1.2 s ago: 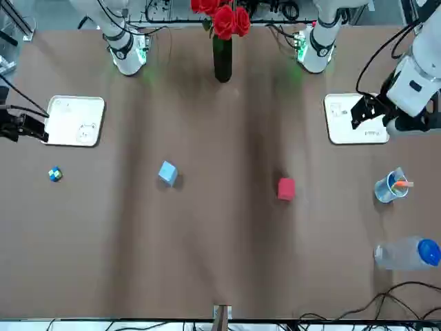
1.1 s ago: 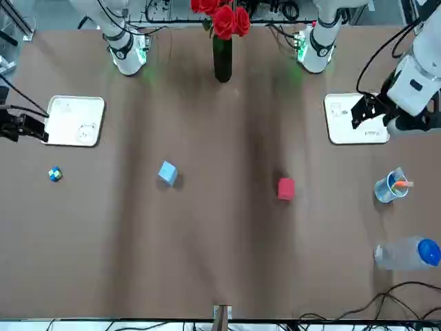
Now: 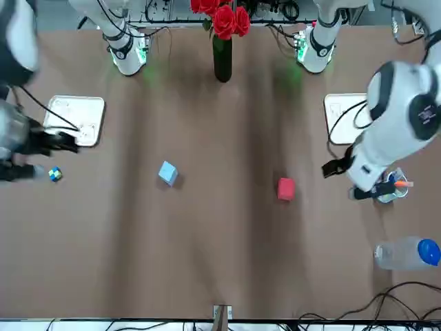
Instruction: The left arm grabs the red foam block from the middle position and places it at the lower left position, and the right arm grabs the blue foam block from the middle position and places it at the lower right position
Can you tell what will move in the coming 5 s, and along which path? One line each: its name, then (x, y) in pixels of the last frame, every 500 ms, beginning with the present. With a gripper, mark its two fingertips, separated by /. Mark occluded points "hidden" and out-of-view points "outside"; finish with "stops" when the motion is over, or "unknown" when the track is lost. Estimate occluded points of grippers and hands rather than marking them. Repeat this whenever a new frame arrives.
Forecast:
red foam block: (286, 189) (286, 189) (286, 189) hidden (291, 184) (318, 176) (347, 155) (366, 129) (372, 122) stops
blue foam block: (168, 173) (168, 173) (168, 173) (168, 173) (168, 173) (168, 173) (168, 174) (169, 175) (169, 175) (148, 180) (93, 174)
left gripper: (77, 152)/(78, 146) (129, 173)/(130, 163) (143, 182)/(145, 174) (144, 185)/(147, 177) (154, 187)/(158, 180) (167, 186)/(172, 179) (170, 184)/(177, 176) (168, 184)/(176, 175) (168, 184)/(176, 174) (148, 188)/(155, 179) (96, 181)/(100, 172)
right gripper: (322, 169)/(325, 178) (289, 181)/(290, 192) (278, 184)/(280, 197) (277, 184)/(284, 196) (281, 181)/(288, 193) (310, 174)/(315, 185) (340, 155)/(344, 165) (361, 129)/(365, 138) (368, 122)/(372, 130) (372, 117)/(375, 124) (387, 117)/(389, 124)

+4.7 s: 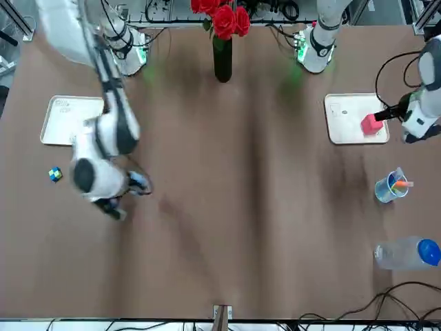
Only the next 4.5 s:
blue foam block: (137, 183) (63, 169) (46, 156) (38, 133) (50, 122) (58, 122) stops
left gripper: (139, 191)/(144, 181) (68, 174)/(70, 166) (51, 160)/(53, 152) (41, 133)/(43, 125) (51, 121)/(55, 114) (51, 123)/(61, 114) (36, 130)/(38, 124) (33, 150)/(33, 144) (41, 162)/(43, 155) (50, 149)/(52, 142)
right gripper: (374, 114)/(376, 121) (396, 119)/(397, 126) (389, 120)/(391, 127) (388, 116)/(391, 123) (387, 116)/(390, 123) (382, 120)/(384, 128) (380, 127)/(382, 134) (377, 129)/(379, 136) stops

